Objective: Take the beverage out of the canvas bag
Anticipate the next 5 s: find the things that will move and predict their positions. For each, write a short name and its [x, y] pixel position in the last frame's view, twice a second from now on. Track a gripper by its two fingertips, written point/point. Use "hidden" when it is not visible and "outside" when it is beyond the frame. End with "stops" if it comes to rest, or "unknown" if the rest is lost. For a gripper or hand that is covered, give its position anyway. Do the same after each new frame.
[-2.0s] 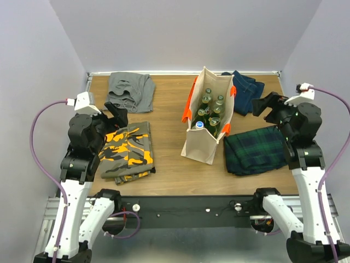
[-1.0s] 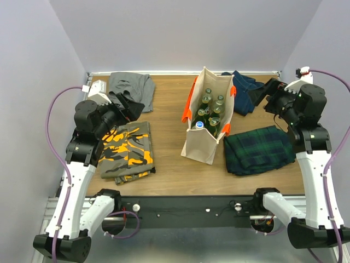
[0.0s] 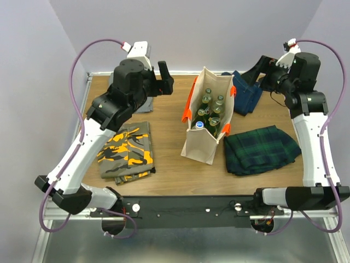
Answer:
robot's left gripper: [151, 80]/[172, 79] [158, 93]/[179, 95] [158, 98]/[178, 100] [161, 99]/[181, 101] [157, 101]/[178, 104] [157, 101]/[177, 104] [169, 91]/[190, 97] [187, 101]/[206, 110] [196, 110]/[213, 121] [199, 117]/[216, 127] [198, 118]/[215, 128]
robot's right gripper: [242, 75]/[258, 79] [234, 91]/[247, 93] [231, 109]/[241, 109] [216, 117]/[223, 117] [206, 124]/[216, 122] [202, 131]/[213, 128] [203, 137]/[215, 133] [206, 139]/[218, 136] [208, 138]/[220, 136] [210, 138]/[222, 135] [211, 137]/[224, 135]

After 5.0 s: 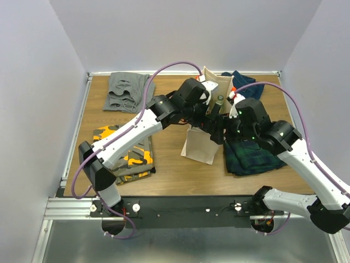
clear plastic bottle with blue cap: [199, 136] hidden hidden hidden [199, 136] [199, 136] [199, 135] [198, 132] [198, 129] stops
robot's left gripper: [198, 118]/[215, 128] [197, 123]/[213, 132] [193, 123]/[210, 131] [192, 123]/[207, 130] [195, 127]/[203, 130] [196, 127]/[202, 130] [196, 126]/[201, 129] [195, 123]/[201, 126] [196, 120]/[201, 122] [196, 119]/[201, 122] [197, 115]/[202, 119]
robot's right gripper: [211, 137]/[224, 135] [210, 134]/[224, 131] [210, 133]/[224, 129] [211, 131]/[225, 127] [211, 131]/[225, 127] [211, 131]/[225, 127] [211, 130]/[225, 126] stops

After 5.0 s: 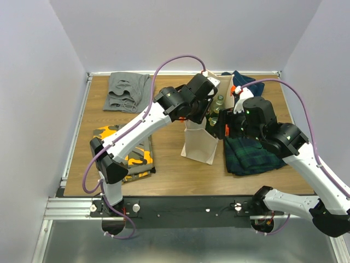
clear plastic bottle with blue cap: [198, 127] [198, 123] [197, 118] [196, 110] [192, 102] [182, 97] [168, 95] [163, 102] [161, 109] [163, 99] [166, 97]
robot's left gripper: [197, 115]/[202, 119] [197, 111]/[203, 114] [194, 105]/[200, 108] [190, 96]/[196, 100] [185, 89]/[192, 92] [177, 78]/[184, 81] [166, 71]/[173, 74] [158, 80]/[164, 82] [159, 90]/[165, 91] [159, 82]/[165, 83] [161, 81]/[165, 81]
robot's right gripper: [212, 128]/[227, 125] [213, 126]/[228, 123] [214, 125]/[230, 122] [215, 124]/[230, 121] [215, 124]/[231, 121] [214, 123]/[230, 120] [214, 123]/[230, 120] [213, 123]/[229, 120] [213, 123]/[228, 120] [212, 123]/[228, 120] [211, 118]/[227, 115]

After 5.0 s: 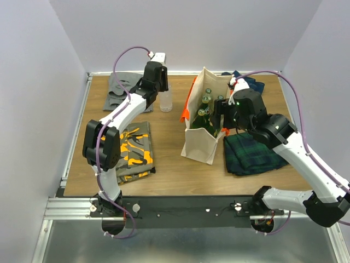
clear plastic bottle with blue cap: [166, 97] [164, 89] [163, 93] [163, 93] [163, 93] [163, 93] [163, 93] [163, 93] [163, 93] [163, 93] hidden
robot's left gripper: [161, 81]/[165, 81] [159, 74]/[164, 74] [161, 68]/[161, 68] [161, 69]/[161, 69] [155, 72]/[166, 73] [154, 67]/[171, 68] [153, 76]/[169, 76] [153, 76]/[169, 76] [151, 76]/[167, 78] [153, 81]/[168, 82] [171, 93]/[187, 101]
robot's right gripper: [211, 118]/[227, 115] [211, 117]/[228, 114] [211, 117]/[228, 114] [211, 117]/[228, 114] [212, 110]/[233, 108] [224, 97]/[245, 98] [219, 92]/[241, 96] [231, 96]/[252, 100] [232, 95]/[255, 101] [235, 105]/[258, 110] [227, 119]/[247, 123]

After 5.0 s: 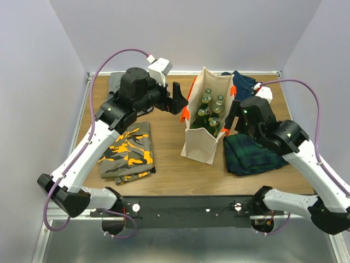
robot's left gripper: [171, 93]/[187, 101] [170, 85]/[189, 93] [171, 85]/[190, 94] [185, 88]/[202, 99] [191, 92]/[208, 103] [197, 95]/[213, 106] [201, 103]/[216, 115] [203, 115]/[216, 125] [207, 119]/[219, 128] [207, 122]/[218, 130] [208, 124]/[217, 130]
robot's right gripper: [227, 119]/[247, 123] [215, 118]/[236, 120] [214, 121]/[235, 123] [214, 132]/[234, 132] [213, 140]/[232, 137] [213, 144]/[231, 141] [213, 147]/[232, 144] [215, 145]/[234, 142] stops

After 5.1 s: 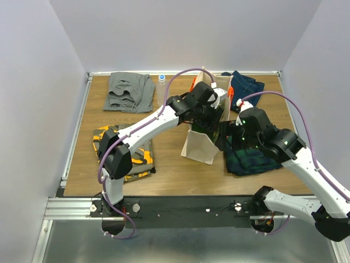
robot's left gripper: [208, 124]/[217, 130] [209, 126]/[216, 130] [207, 123]/[219, 131] [209, 123]/[219, 129] [210, 123]/[218, 129] [211, 124]/[216, 127] [211, 124]/[216, 127] [210, 124]/[215, 127] [210, 122]/[215, 125] [211, 120]/[216, 123] [213, 117]/[218, 120]
robot's right gripper: [216, 143]/[235, 140] [216, 143]/[235, 140] [216, 143]/[235, 140] [217, 142]/[236, 139] [217, 141]/[236, 139] [217, 141]/[237, 139] [231, 123]/[251, 125] [239, 117]/[260, 121] stops

